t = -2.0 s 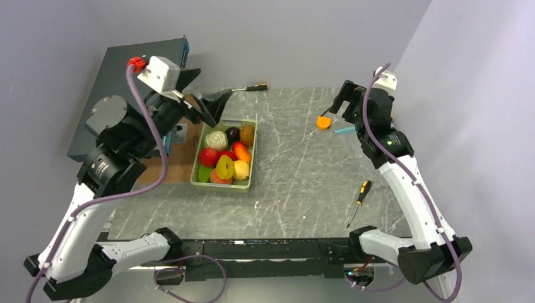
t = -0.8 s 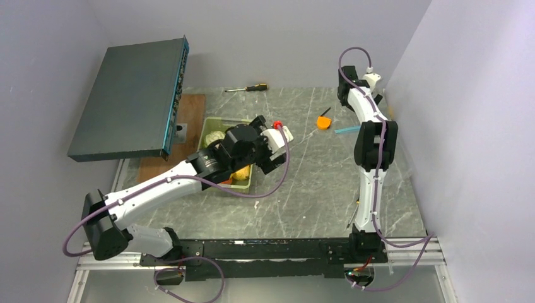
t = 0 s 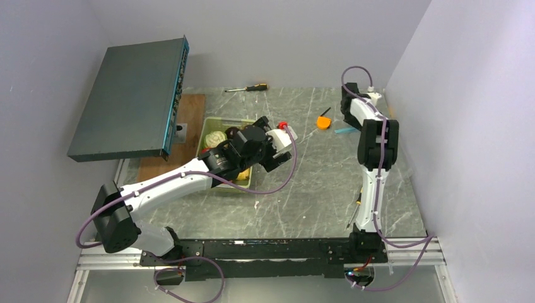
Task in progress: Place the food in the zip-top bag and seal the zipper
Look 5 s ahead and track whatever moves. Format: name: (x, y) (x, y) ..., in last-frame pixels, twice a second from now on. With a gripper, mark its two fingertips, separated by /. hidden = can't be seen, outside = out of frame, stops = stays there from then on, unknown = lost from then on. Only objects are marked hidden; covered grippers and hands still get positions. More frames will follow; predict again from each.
clear zip-top bag with blue zipper: (370, 151) (372, 153) (371, 151) (367, 145) (341, 148) (326, 148) (318, 150) (310, 154) (305, 157) stops
robot's left gripper: (265, 131)/(280, 154) (264, 130)/(279, 153) (263, 130)/(279, 152) (261, 129)/(278, 151) (264, 127)/(282, 145) (268, 133)/(281, 140) (276, 145)/(285, 148) (280, 149)/(284, 150) (281, 149)/(281, 149) stops
robot's right gripper: (357, 128)/(370, 135) (362, 134)/(364, 136) (359, 136)/(359, 136) (356, 128)/(356, 128) (317, 140)/(317, 140) (301, 143)/(301, 143) (292, 147)/(292, 147) (285, 153)/(286, 153) (282, 154)/(282, 154) (286, 147)/(293, 146) (300, 146)/(300, 146)

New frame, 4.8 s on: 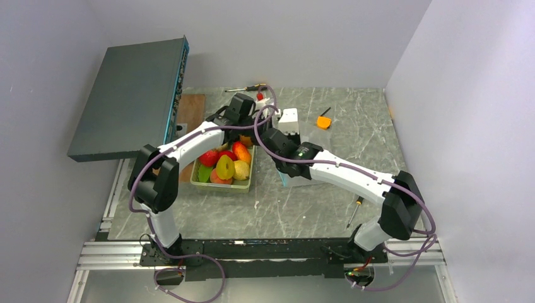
clear zip-top bag with blue zipper: (305, 157) (313, 162) (327, 166) (325, 166) (322, 166) (317, 166) (315, 167) (315, 167) (315, 167) (311, 167) (305, 167)
yellow star fruit: (225, 167) (225, 167) (225, 167) (225, 167) (225, 167) (225, 167) (225, 167) (225, 168) (224, 168) (247, 161) (279, 160)
robot's left gripper: (280, 148)/(280, 148) (282, 152)/(282, 152) (283, 159)/(293, 162) (259, 155)/(277, 162) (214, 165)/(238, 164) (209, 167)/(233, 165) (214, 166)/(231, 164) (216, 167)/(230, 166) (218, 167)/(227, 166) (237, 159)/(244, 159) (273, 159)/(277, 159)
robot's right gripper: (292, 143)/(292, 143) (314, 153)/(314, 153) (315, 160)/(315, 160) (312, 156)/(312, 156) (303, 158)/(303, 158) (302, 158)/(302, 158) (301, 159)/(301, 159) (301, 158)/(301, 158) (300, 158)/(300, 158) (297, 158)/(297, 158) (291, 160)/(291, 160)

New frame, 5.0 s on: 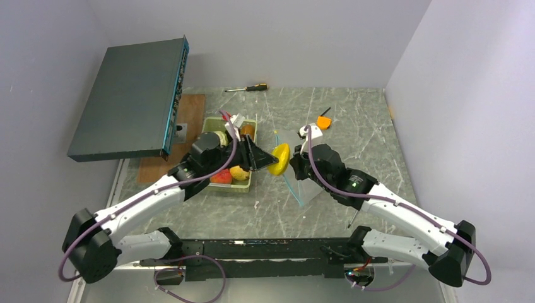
yellow star fruit: (279, 159) (281, 169) (306, 175) (315, 174) stops
red apple: hidden (209, 157) hidden (209, 157) hidden hidden (209, 157) (209, 157) (210, 157) (233, 149) (275, 163)
robot's left gripper: (273, 159)/(277, 159) (275, 170)/(279, 170) (272, 169)/(285, 166) (257, 166)/(271, 166) (225, 179)/(247, 177) (207, 159)/(232, 159) (197, 151)/(218, 154) (200, 154)/(217, 157) (204, 154)/(217, 157) (223, 148)/(236, 149) (264, 162)/(273, 163)

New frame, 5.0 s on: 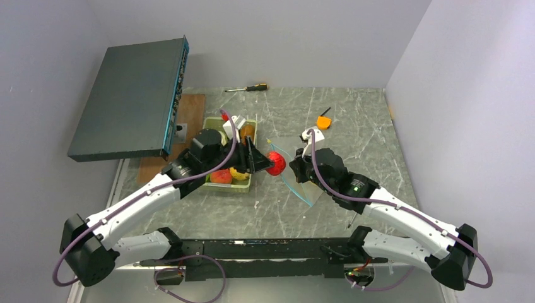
red apple: (276, 163) (279, 167) (282, 171) (297, 178) (307, 182) stops
robot's left gripper: (265, 162)/(273, 163) (272, 164)/(280, 165) (273, 171)/(282, 171) (271, 170)/(286, 172) (263, 166)/(279, 170) (230, 166)/(253, 166) (225, 180)/(247, 169) (230, 179)/(245, 165) (232, 178)/(248, 163) (234, 177)/(246, 166) (230, 169)/(243, 159)

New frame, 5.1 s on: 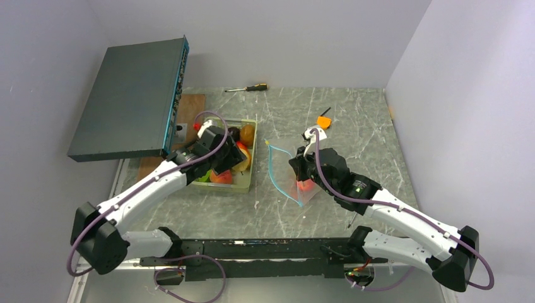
clear zip-top bag with blue zipper: (299, 171) (299, 171) (298, 172) (298, 172) (298, 172) (304, 169) (322, 163) (317, 169) stops
yellow star fruit: hidden hidden hidden hidden hidden (309, 170) hidden (335, 180) stops
red apple: (306, 182) (306, 182) (304, 183) (304, 184) (305, 183) (311, 181) (325, 180) (320, 179) (310, 175) (317, 167) (318, 166)
yellow lemon: (240, 162) (269, 165) (280, 174) (285, 173) (292, 183) (300, 181) (318, 180) (311, 183) (309, 184) (316, 183) (315, 184)
robot's left gripper: (231, 165)/(245, 157) (259, 166)/(269, 168) (269, 176)/(282, 177) (270, 170)/(287, 171) (262, 166)/(281, 167) (236, 164)/(259, 166) (227, 163)/(250, 166) (226, 166)/(248, 169) (226, 169)/(249, 171) (226, 167)/(250, 167) (212, 153)/(236, 151)
robot's right gripper: (290, 160)/(290, 160) (290, 160)/(290, 160) (291, 160)/(291, 160) (291, 160)/(291, 159) (291, 160)/(291, 159) (303, 155)/(303, 155) (340, 136)/(340, 137) (322, 156)/(322, 156) (313, 160)/(313, 160) stops

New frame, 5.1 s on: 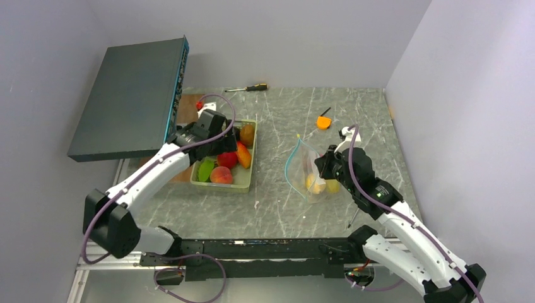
pale green cabbage: hidden (217, 143) (217, 143) (217, 143) (218, 144) (221, 141) (228, 137) (251, 144) (283, 160) (293, 164) (295, 165)
robot's left gripper: (208, 150)/(233, 146) (208, 146)/(231, 141) (205, 149)/(227, 144) (205, 145)/(227, 140) (209, 146)/(223, 144) (213, 142)/(223, 141) (215, 135)/(227, 133) (241, 148)/(252, 149) (274, 161)/(284, 164) (283, 163)/(293, 166) (285, 166)/(294, 168)

